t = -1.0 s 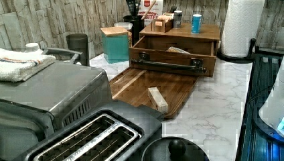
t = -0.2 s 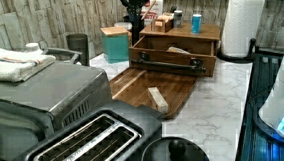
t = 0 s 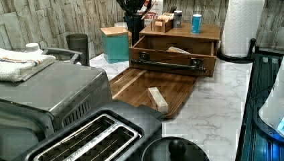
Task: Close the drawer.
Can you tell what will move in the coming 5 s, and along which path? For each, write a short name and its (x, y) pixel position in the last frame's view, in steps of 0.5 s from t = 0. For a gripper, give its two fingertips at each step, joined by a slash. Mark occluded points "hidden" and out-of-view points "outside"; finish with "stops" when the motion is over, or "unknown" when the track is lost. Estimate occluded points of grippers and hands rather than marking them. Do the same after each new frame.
wooden drawer with metal handle: (173, 55) (173, 55) (173, 55) (173, 55) (173, 55) (174, 54) (175, 52) (176, 48) (178, 45) (179, 42) (179, 42)
robot gripper: (135, 43)/(137, 42) (137, 50)/(139, 49) (151, 66)/(153, 66) (162, 83)/(165, 82) (164, 82)/(167, 81) (164, 78)/(167, 77) (166, 74)/(169, 73) (167, 69)/(170, 68) (167, 63)/(170, 62) (168, 58)/(170, 57) (167, 58)/(170, 57)

